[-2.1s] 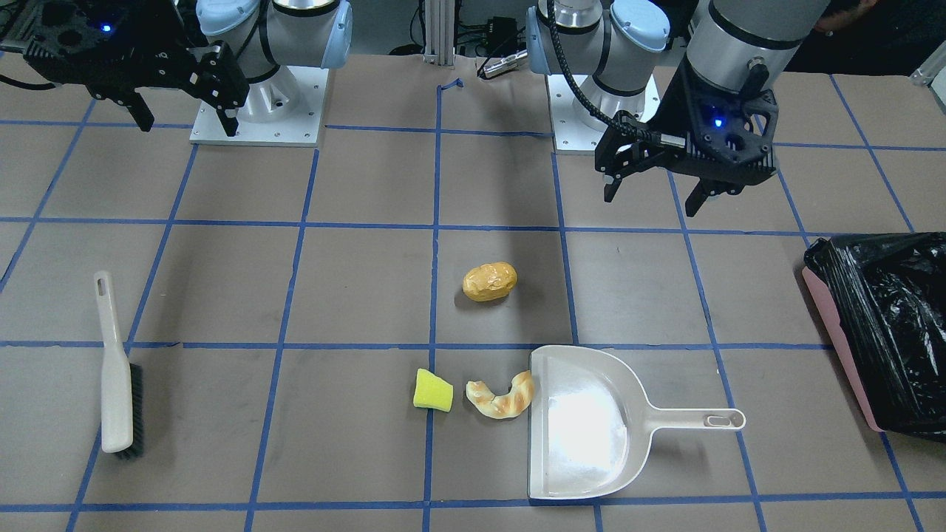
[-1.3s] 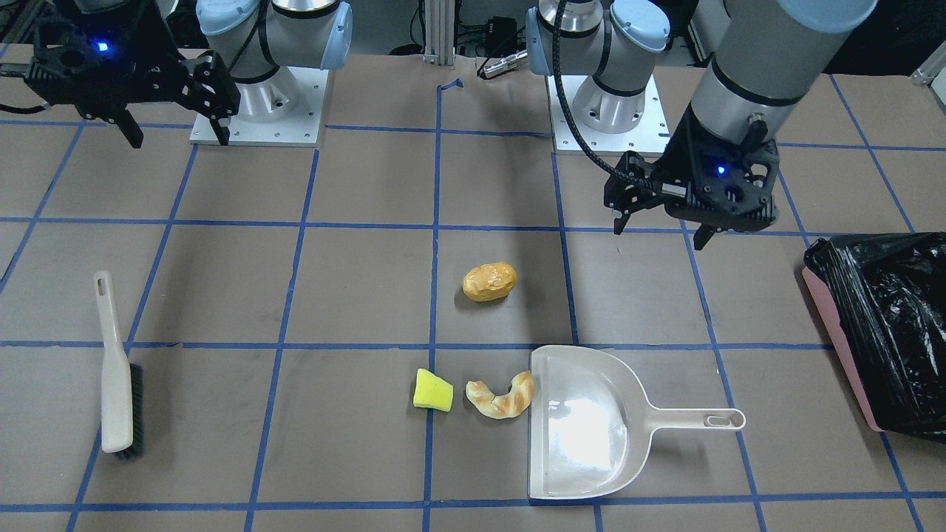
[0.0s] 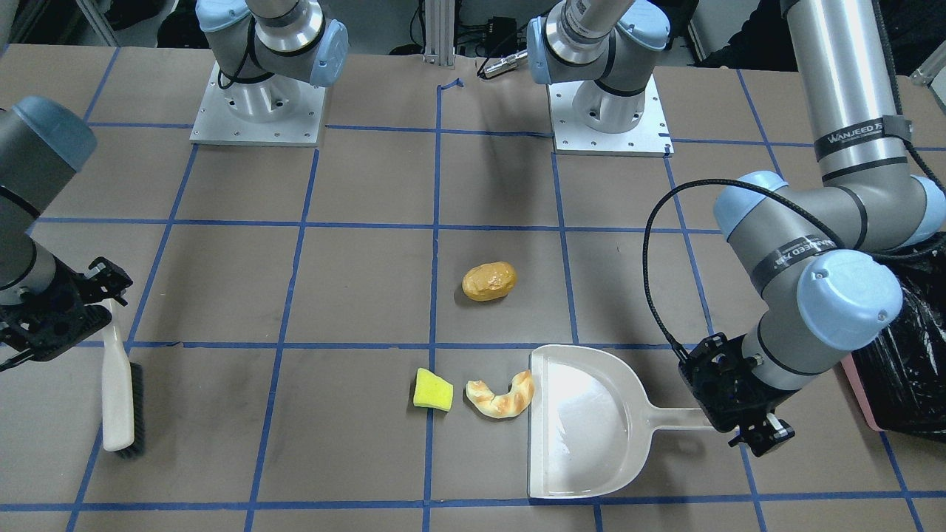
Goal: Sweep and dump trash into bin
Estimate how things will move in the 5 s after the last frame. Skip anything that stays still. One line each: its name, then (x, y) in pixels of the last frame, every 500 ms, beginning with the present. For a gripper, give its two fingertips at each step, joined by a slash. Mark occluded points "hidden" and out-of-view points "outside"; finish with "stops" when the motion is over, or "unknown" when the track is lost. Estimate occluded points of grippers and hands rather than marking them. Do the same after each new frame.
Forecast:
white hand brush: (117, 377) (130, 374) (144, 372) (168, 369) (202, 366) (236, 364) (338, 372) (428, 383) (495, 397) (562, 411) (533, 377)
yellow sponge piece: (433, 390) (433, 390) (433, 390) (433, 390) (433, 390) (433, 390) (435, 391) (458, 395) (525, 404) (593, 414) (609, 399)
croissant: (501, 398) (501, 398) (501, 398) (500, 407) (498, 427) (495, 446) (495, 446) (510, 448) (555, 452) (601, 456) (605, 442)
robot's left gripper: (731, 442)/(695, 387) (713, 445)/(690, 390) (703, 450)/(683, 399) (696, 435)/(687, 411) (696, 428)/(688, 408) (690, 415)/(683, 394) (690, 413)/(683, 393) (696, 412)/(690, 392) (696, 410)/(689, 389) (699, 409)/(692, 389) (700, 401)/(693, 381)
robot's right gripper: (123, 307)/(63, 343) (142, 299)/(91, 333) (128, 303)/(98, 323) (114, 309)/(98, 318) (161, 297)/(142, 303) (279, 275)/(261, 277) (391, 283)/(375, 281) (450, 312)/(434, 310) (536, 339)/(520, 338) (581, 315)/(565, 316) (548, 277)/(531, 277)

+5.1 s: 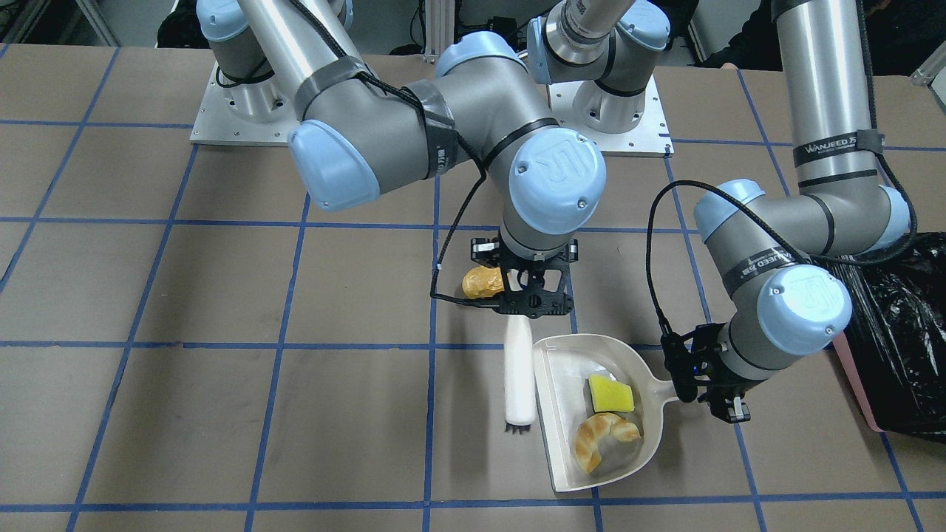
white hand brush: (519, 364) (486, 313) (454, 263) (465, 250) (514, 274) (524, 293) (455, 309) (386, 326) (276, 334) (189, 343) (156, 360)
white dustpan: (608, 408) (600, 364) (593, 319) (591, 298) (598, 304) (613, 313) (634, 322) (654, 330) (747, 332) (831, 321) (869, 291)
golden-brown potato: (489, 281) (489, 281) (489, 281) (505, 282) (542, 288) (580, 299) (606, 305) (631, 312) (725, 308) (815, 294) (862, 265)
yellow sponge piece: (610, 393) (604, 352) (597, 312) (595, 292) (603, 297) (621, 305) (645, 310) (669, 316) (761, 315) (832, 313) hidden
croissant: (603, 437) (595, 393) (588, 349) (585, 327) (591, 332) (609, 342) (636, 351) (663, 360) (768, 362) (847, 362) hidden
robot's left gripper: (700, 399)/(694, 379) (693, 362)/(689, 343) (676, 303)/(672, 286) (673, 292)/(669, 275) (680, 298)/(675, 281) (697, 303)/(691, 286) (704, 309)/(696, 292) (729, 311)/(719, 294) (806, 296)/(791, 279) (901, 273)/(882, 258) outside
robot's right gripper: (526, 267)/(509, 266) (441, 196)/(424, 194) (447, 167)/(433, 163) (487, 176)/(474, 173) (540, 206)/(526, 204) (557, 217)/(543, 216) (513, 228)/(498, 226) (421, 235)/(404, 233) (307, 250)/(288, 248) (216, 263)/(197, 261) (153, 295)/(135, 294)

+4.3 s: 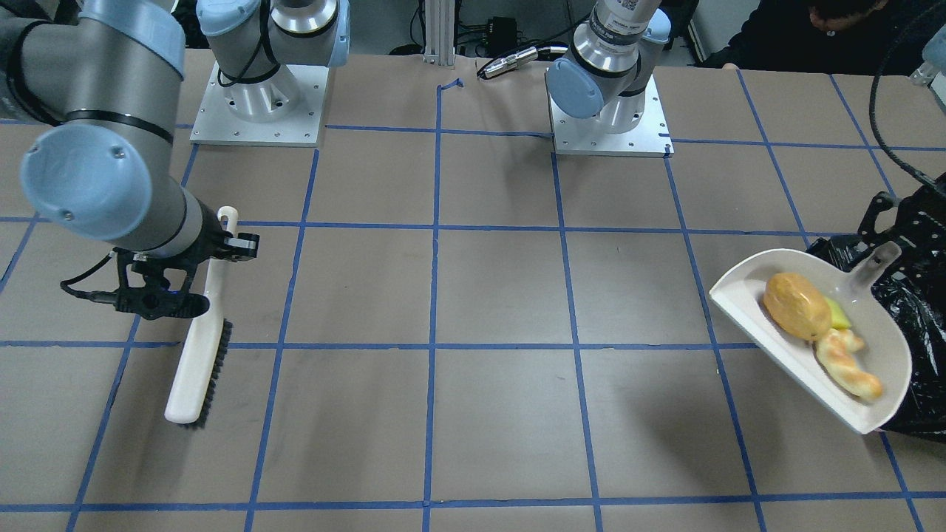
white hand brush: (201, 337) (168, 353) (135, 370) (102, 386) (106, 386) (112, 384) stops
white dustpan: (817, 332) (855, 302) (892, 272) (929, 241) (932, 243) (934, 246) (935, 249) (938, 249) (941, 250) hidden hidden
golden-brown potato: (797, 304) (844, 276) (891, 247) (939, 219) (925, 241) (907, 266) (897, 281) stops
yellow sponge piece: (832, 313) hidden hidden hidden hidden hidden hidden hidden (924, 318) (917, 320) (911, 322)
robot's left gripper: (865, 285)/(847, 270) outside/(934, 232) outside outside outside outside outside outside outside outside outside
robot's right gripper: (241, 258)/(222, 256) (174, 283)/(155, 281) (136, 311)/(118, 311) (131, 320)/(113, 320) (135, 321)/(118, 321) (143, 322)/(110, 321) (143, 324)/(93, 323) (105, 289)/(31, 286) (141, 214)/(57, 215) (243, 174)/(164, 174) (256, 186)/(175, 188)

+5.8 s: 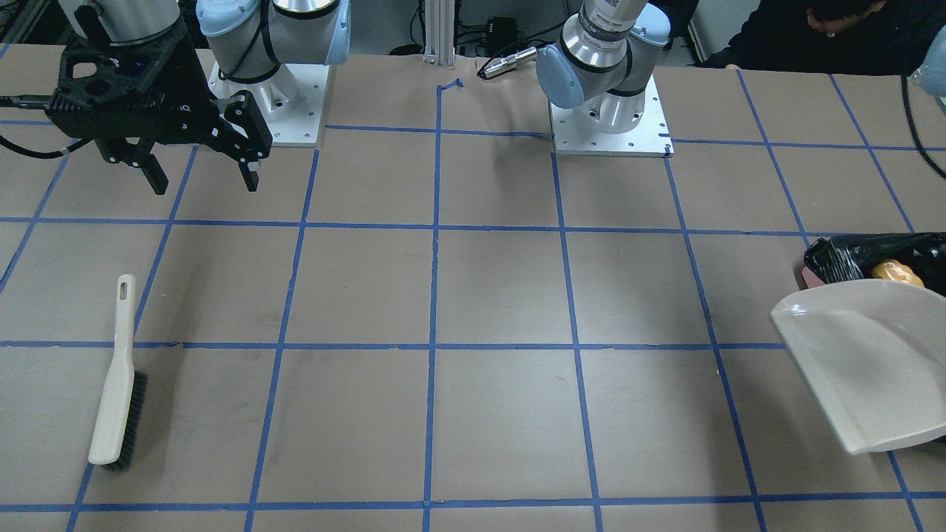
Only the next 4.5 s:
white dustpan: (878, 362) (734, 403) (632, 429) (617, 428) (602, 426) stops
robot's left gripper: outside (819, 393)/(804, 372) (721, 420)/(712, 399) (696, 427)/(689, 406) (691, 427)/(686, 406) (695, 428)/(685, 388) (686, 399)/(667, 339) (672, 339)/(629, 282) (691, 255)/(624, 216) (692, 181)/(620, 164)
robot's right gripper: (255, 193)/(172, 196) (253, 193)/(170, 196) (252, 190)/(169, 193) (251, 187)/(168, 189) (251, 184)/(169, 185) (251, 183)/(169, 185) (253, 181)/(171, 183) (252, 181)/(170, 183) (252, 182)/(170, 184) (251, 175)/(169, 176)

